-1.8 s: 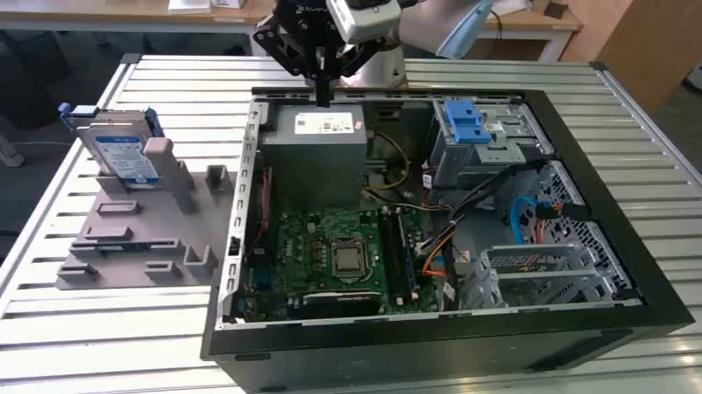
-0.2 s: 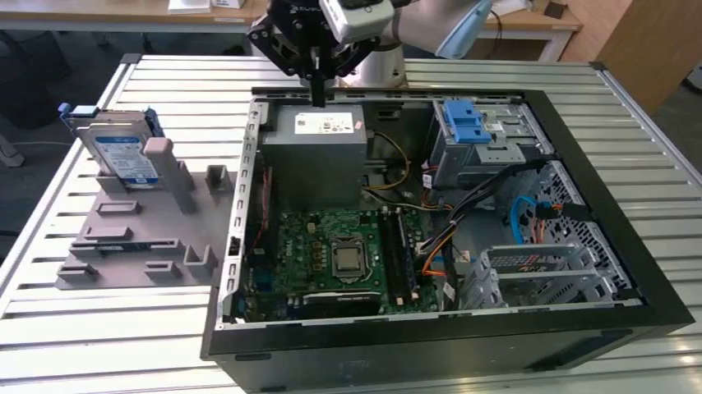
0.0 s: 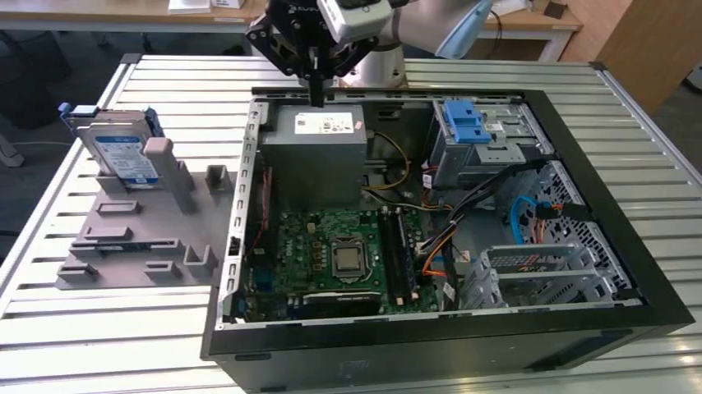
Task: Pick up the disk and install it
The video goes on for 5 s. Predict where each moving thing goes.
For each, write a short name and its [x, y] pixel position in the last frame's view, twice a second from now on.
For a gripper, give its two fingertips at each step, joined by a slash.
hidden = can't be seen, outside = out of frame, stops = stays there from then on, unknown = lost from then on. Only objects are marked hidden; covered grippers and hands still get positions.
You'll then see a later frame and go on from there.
gripper: [321, 104]/[320, 104] [317, 104]/[317, 104] [313, 104]/[313, 104] [309, 104]/[309, 104] [305, 104]/[305, 104] [300, 103]/[300, 103] [294, 102]/[294, 102] [289, 101]/[288, 101] [285, 100]/[284, 100] [280, 99]/[280, 99] [276, 98]/[275, 98]

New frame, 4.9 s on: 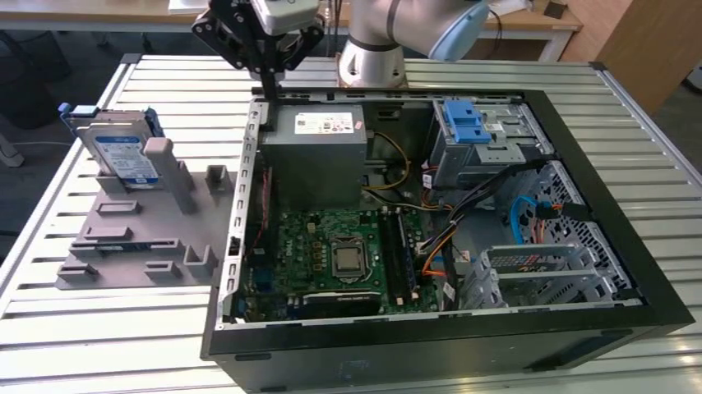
gripper: [277, 98]/[276, 98] [272, 97]/[272, 97] [267, 96]/[267, 96] [262, 95]/[262, 95] [257, 94]/[257, 94] [252, 93]/[252, 93] [247, 92]/[246, 92] [242, 91]/[241, 91] [236, 90]/[236, 90] [231, 89]/[231, 89] [226, 88]/[226, 88]

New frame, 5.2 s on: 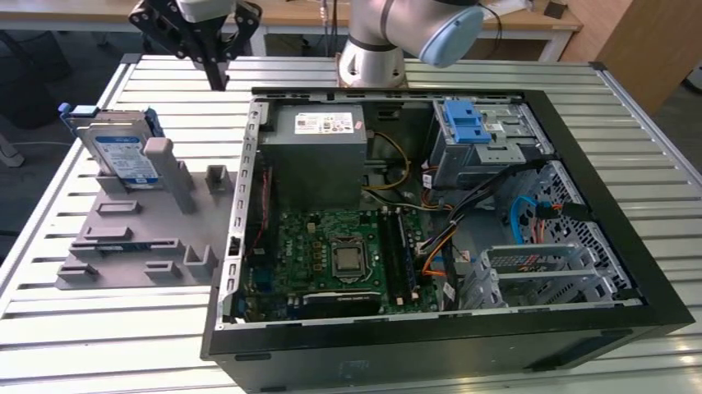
gripper: [224, 88]/[224, 88] [219, 87]/[218, 87] [213, 86]/[213, 86] [208, 86]/[208, 86] [203, 85]/[202, 85] [197, 84]/[197, 84] [190, 83]/[189, 83] [180, 81]/[180, 81] [171, 80]/[171, 80] [160, 81]/[159, 81] [154, 83]/[153, 83]

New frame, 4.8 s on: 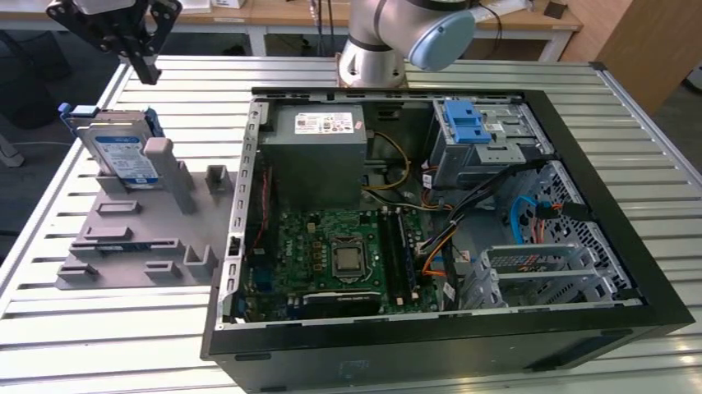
gripper: [155, 82]/[155, 82] [150, 84]/[150, 84] [140, 84]/[140, 84] [131, 85]/[130, 85] [121, 86]/[121, 85] [112, 86]/[111, 86] [103, 87]/[103, 87] [95, 87]/[94, 87] [87, 87]/[86, 87] [79, 87]/[78, 87] [72, 88]/[71, 88]

